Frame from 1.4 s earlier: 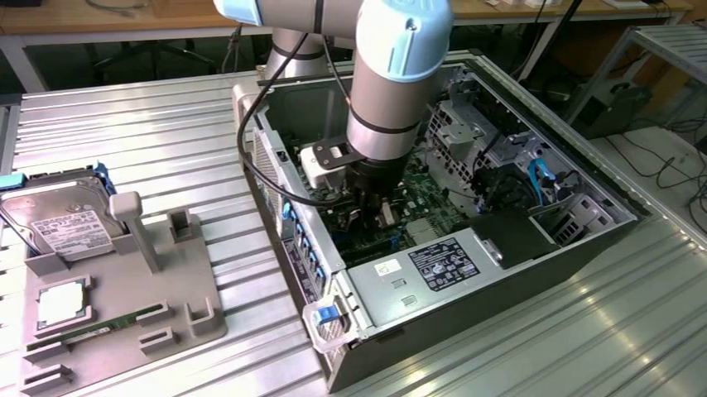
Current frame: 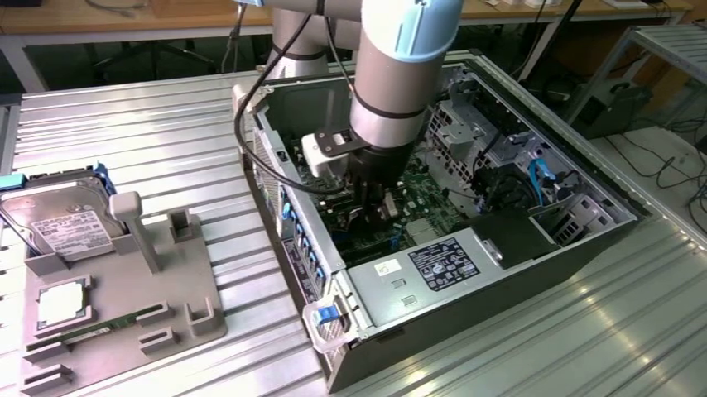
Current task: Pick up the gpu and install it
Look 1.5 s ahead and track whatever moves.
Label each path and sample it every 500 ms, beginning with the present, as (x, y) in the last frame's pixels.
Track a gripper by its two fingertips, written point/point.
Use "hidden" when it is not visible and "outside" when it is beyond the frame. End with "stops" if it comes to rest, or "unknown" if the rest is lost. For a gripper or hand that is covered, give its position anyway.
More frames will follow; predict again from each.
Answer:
gripper: (361, 208)/(368, 222) (363, 198)/(371, 212) (365, 192)/(372, 206) (367, 196)/(370, 202)

